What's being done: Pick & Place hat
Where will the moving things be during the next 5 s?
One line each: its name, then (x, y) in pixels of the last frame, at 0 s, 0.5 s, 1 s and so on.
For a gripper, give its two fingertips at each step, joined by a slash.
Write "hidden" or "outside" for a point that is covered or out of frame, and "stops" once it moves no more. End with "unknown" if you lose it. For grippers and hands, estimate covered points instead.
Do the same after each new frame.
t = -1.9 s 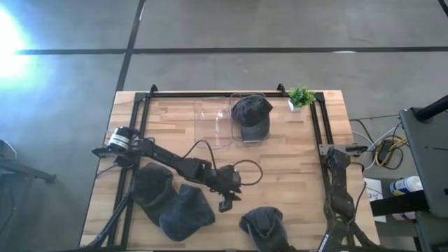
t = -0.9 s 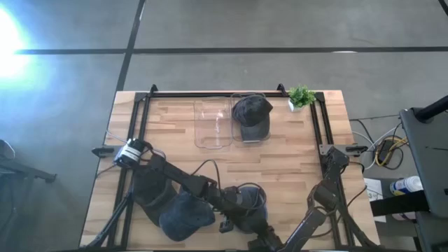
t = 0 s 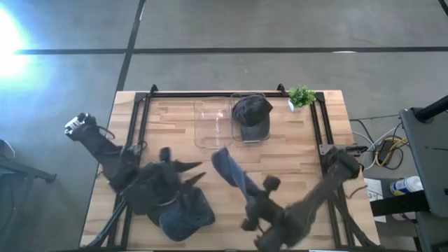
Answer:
navy baseball cap: (232, 172) (222, 129) (216, 112) (214, 112) (212, 113) (213, 116) stops
clear plastic bin: (213, 122) (213, 122) (213, 122) (213, 122) (213, 122) (213, 122) (212, 120) (212, 114) stops
robot's left gripper: (202, 163)/(206, 171) (178, 164)/(181, 171) (168, 154)/(172, 160) stops
robot's right gripper: (242, 188)/(243, 187) (221, 130)/(221, 130) (212, 115)/(212, 115) (208, 114)/(208, 114) (207, 117)/(207, 117) (204, 127)/(211, 127) (212, 146)/(219, 142) (210, 135)/(215, 131) (207, 129)/(212, 127) (204, 124)/(209, 122) (212, 113)/(217, 111)

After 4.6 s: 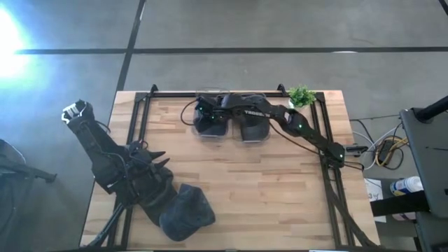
faded blue baseball cap: (186, 213) (186, 213) (186, 213) (186, 213) (186, 213) (194, 210) (195, 208) (195, 203) (210, 195) (209, 197) (209, 199)
robot's left gripper: (166, 154)/(169, 159) (166, 154)/(169, 159) (164, 186)/(165, 192) (158, 223)/(160, 228) (157, 238)/(160, 241) (171, 225)/(174, 228) (182, 209)/(185, 212) (184, 212)/(184, 212) (196, 205)/(196, 205) (199, 200)/(199, 200) (185, 219)/(185, 219)
robot's right gripper: (207, 124)/(212, 122) (208, 113)/(213, 110) (202, 162)/(206, 157) (196, 203)/(200, 198) (196, 206)/(200, 202) (197, 207)/(201, 202) (197, 208)/(201, 203) (207, 203)/(211, 197) (240, 168)/(246, 162) (254, 178)/(260, 173) (242, 194)/(247, 190)

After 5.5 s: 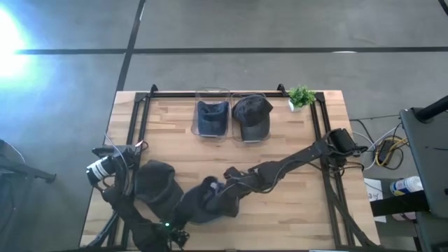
faded blue baseball cap: (208, 201) (219, 192) (223, 191) (222, 190) (211, 168) (206, 144) (205, 120) (205, 108) (207, 111) (210, 113) (209, 114)
robot's left gripper: (194, 212)/(194, 212) (210, 201)/(210, 201) (213, 199)/(213, 200) (213, 198)/(213, 199) (205, 184)/(205, 184) (197, 161)/(197, 162) (198, 126)/(198, 126) (204, 113)/(204, 112) (204, 115)/(204, 115) (211, 119)/(212, 119) (213, 125)/(215, 124)
robot's right gripper: (222, 198)/(226, 196) (223, 196)/(226, 194) (223, 200)/(227, 197) (235, 181)/(238, 177) (250, 172)/(254, 169) (254, 199)/(258, 196) (264, 209)/(268, 206) (275, 198)/(280, 195) (278, 196)/(283, 193) stops

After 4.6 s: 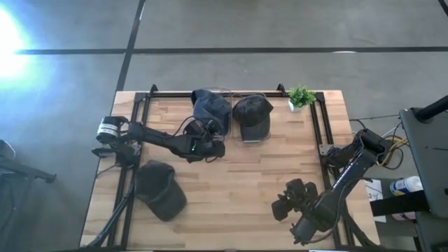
faded blue baseball cap: (211, 113) (208, 114) (207, 115) (206, 115) (206, 115) (206, 115) (206, 115) (207, 115) (211, 115) (214, 115) (218, 119)
robot's left gripper: (212, 119)/(212, 119) (211, 126)/(214, 124) (215, 138)/(219, 137) (203, 147)/(207, 147) (179, 115)/(183, 114) (180, 117)/(184, 115) (183, 120)/(185, 118) (182, 117)/(184, 115) (191, 117)/(193, 115) (201, 111)/(202, 110) (209, 108)/(209, 108)
robot's right gripper: (279, 195)/(284, 192) (279, 194)/(284, 192) (280, 193)/(285, 191) (280, 193)/(285, 190) (282, 193)/(287, 190) (284, 191)/(289, 188) (285, 191)/(290, 188) (286, 188)/(291, 186) (287, 187)/(292, 184) (288, 185)/(293, 183) (290, 184)/(295, 182)

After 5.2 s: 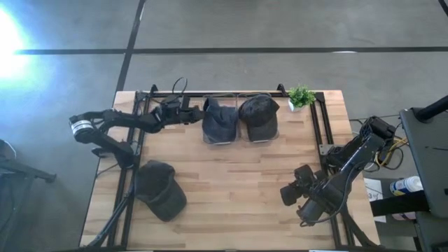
navy baseball cap: (221, 125) (221, 130) (222, 133) stops
faded blue baseball cap: (220, 122) (220, 127) (220, 130) stops
charcoal baseball cap: (159, 190) (159, 190) (159, 190) (159, 190) (160, 190) (161, 190) (167, 191) (191, 195) (215, 200) (224, 201) (229, 202)
clear plastic bin: (221, 120) (222, 124) (222, 127) stops
robot's left gripper: (210, 114)/(210, 114) (208, 120)/(208, 120) (204, 126)/(207, 126) (193, 130)/(198, 132) (181, 173)/(185, 177) (161, 194)/(165, 198) (171, 193)/(175, 197) (210, 199)/(212, 201) (199, 212)/(201, 213) (216, 218)/(218, 220) (218, 213)/(220, 216)
robot's right gripper: (290, 184)/(295, 182) (290, 184)/(295, 182) (290, 184)/(295, 182) (289, 184)/(294, 182) (283, 193)/(288, 189) (272, 208)/(275, 204) (265, 218)/(267, 215) (267, 219)/(269, 216) (269, 230)/(272, 228) (259, 227)/(262, 225) (257, 223)/(260, 222)

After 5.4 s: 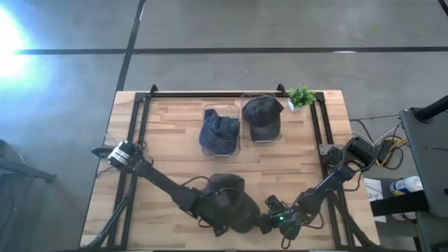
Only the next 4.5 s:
charcoal baseball cap: (232, 202) (235, 204) (242, 197) (250, 178) (254, 200) (250, 208) (251, 208) (253, 207) (253, 209) (253, 211)
robot's left gripper: (224, 212)/(226, 215) (234, 215)/(235, 218) (234, 211)/(235, 215) (225, 187)/(227, 190) (233, 174)/(235, 177) (251, 207)/(253, 210) (238, 206)/(239, 209) (206, 185)/(208, 187) (242, 204)/(244, 206) (247, 204)/(248, 206)
robot's right gripper: (252, 223)/(255, 222) (250, 220)/(252, 217) (260, 206)/(260, 206) (272, 192)/(272, 192) (269, 197)/(269, 197) (266, 211)/(266, 211) (265, 209)/(265, 209) (268, 208)/(268, 208) (269, 210)/(269, 210) (260, 212)/(260, 212)

